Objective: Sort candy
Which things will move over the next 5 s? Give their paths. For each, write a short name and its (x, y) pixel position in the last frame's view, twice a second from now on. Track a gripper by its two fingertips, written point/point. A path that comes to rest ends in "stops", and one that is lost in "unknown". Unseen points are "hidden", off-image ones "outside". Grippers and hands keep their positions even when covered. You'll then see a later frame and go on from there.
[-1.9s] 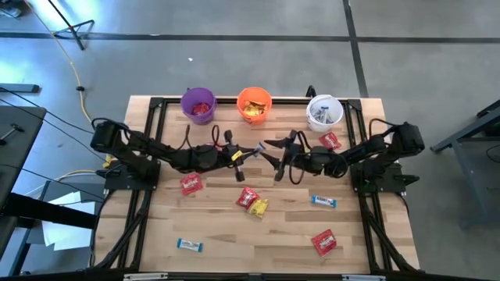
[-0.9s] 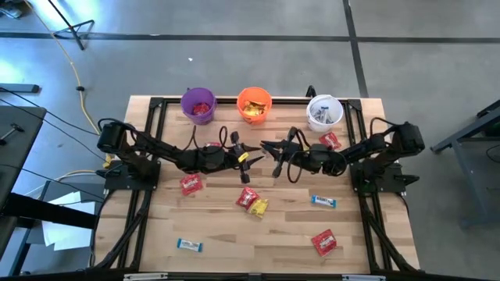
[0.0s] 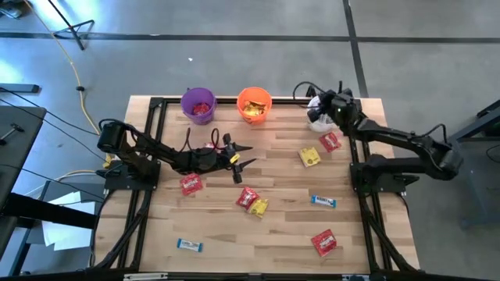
robot's left gripper: (253, 149)/(256, 159) (252, 150)/(255, 160) (237, 155)/(238, 164) (210, 171)/(210, 174) (198, 184)/(198, 187) (192, 180)/(193, 189) (194, 183)/(194, 186) (211, 140)/(211, 140) (200, 100)/(200, 100) (197, 100)/(197, 101) (203, 99)/(206, 104)
robot's right gripper: (318, 95)/(318, 95) (320, 102)/(322, 101) (321, 98)/(328, 93) (306, 116)/(306, 116) (292, 139)/(292, 139) (291, 142)/(291, 142) stops

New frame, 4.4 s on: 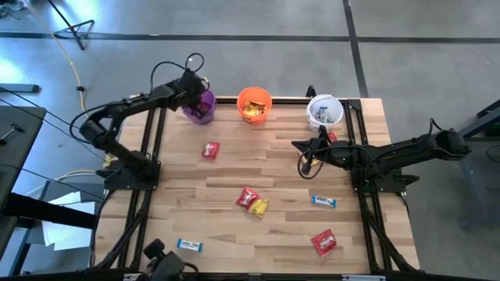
yellow candy packet: (258, 207) (258, 207) (258, 207) (257, 206) (256, 202) (254, 198) (256, 139) (254, 104) stops
robot's left gripper: (197, 99)/(197, 99) (201, 98)/(204, 102) (216, 122)/(219, 129) (223, 147)/(224, 155) (223, 150)/(224, 158) (223, 150)/(224, 158) (224, 150)/(225, 158) (224, 150)/(225, 157) (225, 152)/(225, 159) (225, 155)/(225, 162) (227, 164)/(226, 172)
robot's right gripper: (292, 143)/(292, 143) (291, 143)/(291, 143) (282, 167)/(282, 167) (264, 198)/(262, 188) (258, 206)/(255, 197) (255, 198)/(254, 198) (256, 128)/(256, 128) (261, 93)/(261, 93) (256, 98)/(256, 97) (255, 100)/(257, 96) (268, 134)/(268, 133)

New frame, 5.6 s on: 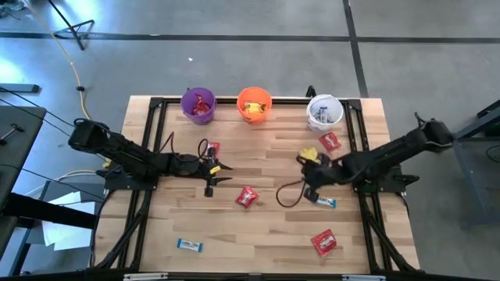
red candy packet: (324, 242) (324, 242) (324, 242) (321, 242) (317, 242) (317, 240) (311, 232) (285, 204) (259, 176) (251, 178) (246, 180)
robot's left gripper: (233, 171)/(232, 178) (233, 171)/(232, 178) (233, 171)/(232, 178) (233, 171)/(232, 178) (233, 171)/(232, 178) (233, 171)/(232, 178) (233, 171)/(232, 178) (233, 168)/(233, 175) (233, 166)/(234, 175) (233, 166)/(235, 179) (239, 176)/(238, 189)
robot's right gripper: (302, 178)/(302, 178) (319, 212)/(320, 211) (329, 232)/(334, 227) (324, 239)/(329, 234) (319, 227)/(320, 226) (317, 225)/(321, 219) (314, 231)/(319, 223) (309, 216)/(309, 215) (267, 171)/(267, 171) (256, 167)/(256, 167) (258, 176)/(260, 170)

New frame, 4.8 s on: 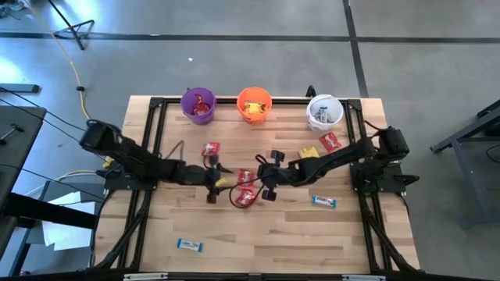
red candy packet: (246, 180) (246, 180) (246, 178) (243, 169) (243, 169) (244, 168) (243, 167) (243, 167) (243, 166) (244, 165) hidden
robot's left gripper: (233, 174)/(233, 187) (244, 177)/(242, 188) (241, 184)/(241, 184) (236, 175)/(236, 175) (237, 173)/(236, 178) (238, 169)/(238, 175) (236, 171)/(236, 171) (237, 169)/(237, 169) (238, 170)/(238, 170) (241, 171)/(241, 172) (233, 165)/(234, 169)
robot's right gripper: (259, 175)/(260, 173) (259, 177)/(260, 170) (259, 177)/(260, 170) (259, 176)/(261, 169) (259, 176)/(260, 169) (258, 176)/(259, 169) (258, 176)/(259, 169) (256, 178)/(256, 171) (245, 171)/(247, 161) (245, 164)/(245, 163) (241, 161)/(241, 161)

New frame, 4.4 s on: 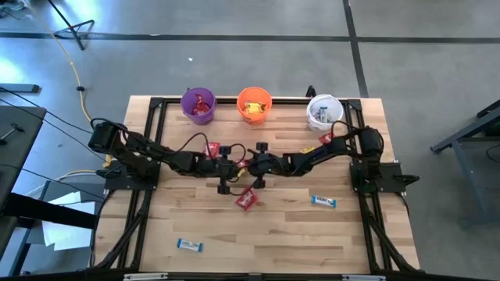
red candy packet: (244, 165) hidden hidden hidden (202, 102) stops
robot's left gripper: (240, 170)/(240, 170) (237, 167)/(237, 169) (217, 167)/(217, 172) (212, 173)/(211, 177) (211, 174)/(211, 178) (211, 174)/(211, 178) (211, 174)/(211, 178) (216, 177)/(215, 179) (227, 186)/(227, 186) (237, 197)/(234, 203) (242, 194)/(239, 203)
robot's right gripper: (245, 165)/(245, 162) (243, 163)/(243, 163) (225, 131)/(225, 131) (208, 103)/(208, 103) (206, 98)/(206, 97) (204, 103)/(208, 97) (216, 109)/(216, 109) (258, 149)/(258, 149) (298, 175)/(298, 175) (304, 183)/(304, 183) (302, 181)/(302, 181)

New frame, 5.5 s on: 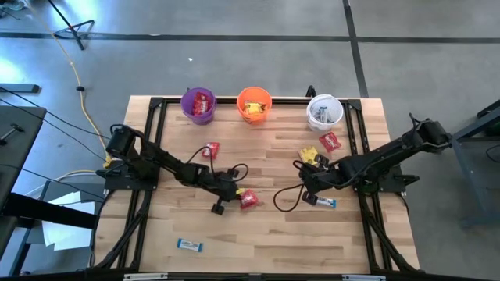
red candy packet: (248, 199) (239, 151) (215, 117) (200, 97) (201, 100) (201, 103) stops
yellow candy packet: (309, 157) (309, 157) (309, 157) (310, 157) (310, 156) (311, 156) (311, 155) (309, 154) (308, 152) (301, 148) (283, 140)
robot's left gripper: (241, 197)/(241, 198) (233, 156)/(233, 156) (192, 105)/(192, 105) (193, 102)/(193, 103) (195, 100)/(200, 105) (208, 123)/(212, 129) (216, 147)/(218, 154) (215, 156)/(216, 164) (214, 160)/(215, 168) stops
robot's right gripper: (302, 180)/(302, 180) (301, 178)/(301, 178) (299, 177)/(299, 177) (298, 176)/(298, 176) (301, 171)/(301, 171) (305, 169)/(306, 167) (303, 163)/(309, 154) (305, 159)/(306, 159) (304, 163)/(308, 159) (306, 160)/(314, 156) (293, 153)/(294, 152)

